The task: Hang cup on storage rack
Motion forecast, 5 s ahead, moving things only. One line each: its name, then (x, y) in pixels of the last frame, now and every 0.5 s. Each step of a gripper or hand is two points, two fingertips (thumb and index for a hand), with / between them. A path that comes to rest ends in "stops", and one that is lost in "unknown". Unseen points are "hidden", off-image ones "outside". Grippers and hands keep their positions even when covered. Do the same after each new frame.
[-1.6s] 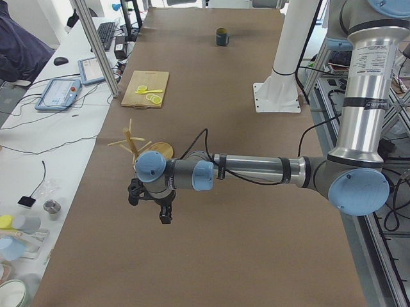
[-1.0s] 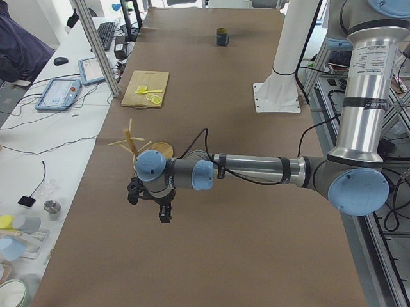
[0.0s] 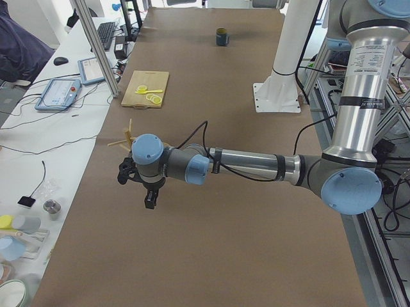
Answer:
dark blue mug with yellow interior: (222, 37) (222, 37) (222, 37) (222, 37) (222, 37) (222, 37) (221, 37) (213, 36) (200, 37) (195, 46) (195, 62)
robot's right gripper: (202, 7)/(198, 2) (205, 16)/(202, 12) (217, 26)/(214, 21) (221, 29)/(218, 24) (220, 33)/(216, 28) (219, 35)/(216, 32) (217, 33)/(217, 33) (213, 30)/(213, 30) (200, 30)/(199, 30) (191, 39)/(191, 38) (195, 55)/(195, 55)

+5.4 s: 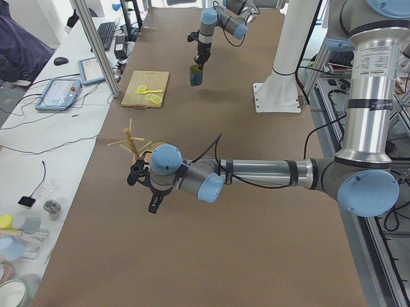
dark blue mug with yellow interior: (196, 75) (197, 83) (198, 90) stops
robot's left gripper: (155, 207)/(164, 186) (155, 208)/(164, 187) (155, 207)/(164, 186) (155, 207)/(164, 186) (150, 198)/(160, 178) (155, 182)/(165, 163) (163, 160)/(173, 143) (169, 141)/(179, 126) (171, 125)/(181, 113) (177, 115)/(187, 104) (182, 110)/(191, 100)
robot's right gripper: (199, 69)/(199, 69) (201, 82)/(202, 82) (202, 86)/(204, 86) (199, 84)/(206, 81) (194, 69)/(202, 64) (189, 53)/(194, 47) (187, 34)/(189, 27) (191, 19)/(191, 13) (199, 9)/(198, 4) (206, 9)/(205, 4) (211, 10)/(211, 4)

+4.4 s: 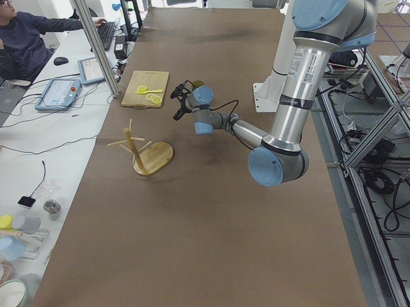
dark blue mug with yellow interior: (198, 91) (198, 91) (198, 91) (198, 91) (198, 91) (198, 91) (198, 91) (198, 91) (198, 90) (189, 85) (179, 80)
human hand on the right: (101, 25)/(106, 22) (101, 25)/(106, 22) (101, 26)/(106, 22) (101, 26)/(106, 22) (101, 28)/(108, 24) (101, 29)/(109, 26) (101, 30)/(110, 26) (102, 30)/(110, 27) (102, 30)/(110, 27) (96, 33)/(104, 32) (90, 37)/(96, 37)
robot's left gripper: (175, 117)/(185, 106) (180, 111)/(190, 102) (184, 110)/(193, 100) (187, 110)/(196, 101) (189, 108)/(197, 100) (190, 104)/(196, 99) (190, 102)/(195, 98) (191, 100)/(194, 97) (193, 96)/(193, 95) (187, 94)/(187, 93) (175, 91)/(175, 91)

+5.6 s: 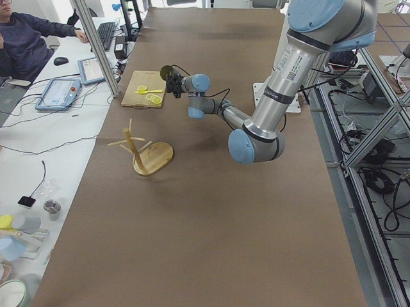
dark blue mug with yellow interior: (167, 73) (155, 67) (145, 72) (136, 83) (134, 93) (133, 101) (134, 108) (134, 116) (133, 120) (132, 123) (132, 125)
robot's left gripper: (170, 87)/(170, 87) (162, 78)/(162, 77) (151, 76)/(150, 75) (145, 87)/(144, 87) (144, 96)/(143, 96) (144, 103)/(144, 103) (143, 108)/(143, 108) (145, 116)/(144, 116) (145, 122)/(144, 122) stops

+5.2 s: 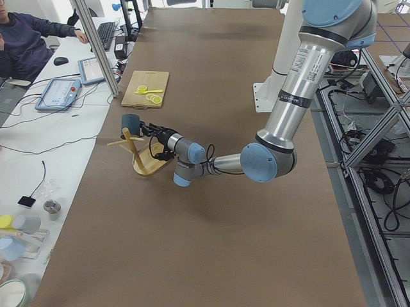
human hand on the left: (2, 38)/(1, 35) (2, 38)/(1, 35) (2, 38)/(1, 35) (2, 38)/(1, 35) (2, 38)/(1, 35) (2, 38)/(1, 35) (2, 38)/(1, 35) (2, 37)/(1, 33) (2, 37)/(1, 33) (2, 37)/(1, 33) (6, 40)/(8, 40)
robot's left gripper: (149, 125)/(141, 124) (155, 118)/(141, 117) (158, 108)/(145, 105) (161, 103)/(149, 97) (169, 100)/(162, 88) (175, 102)/(176, 85) (171, 109)/(180, 93) (161, 124)/(174, 112) (150, 142)/(165, 132) (136, 164)/(154, 154) (130, 193)/(151, 185)

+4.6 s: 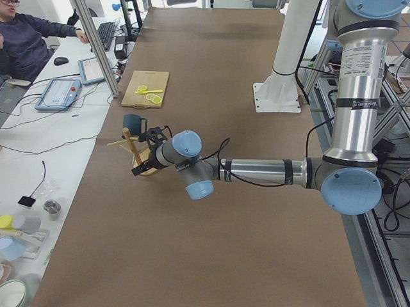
human hand on the left: (2, 37)/(1, 33) (7, 41)/(10, 42) (12, 45)/(19, 51) (13, 53)/(20, 58) (13, 52)/(20, 58) (7, 45)/(12, 51) (2, 41)/(5, 43) (2, 39)/(2, 37) stops
robot's left gripper: (135, 171)/(153, 161) (126, 200)/(147, 191) (119, 222)/(140, 210) (138, 235)/(154, 215) (155, 233)/(166, 211) (162, 236)/(171, 213) (160, 229)/(169, 207) (159, 222)/(168, 199) stops

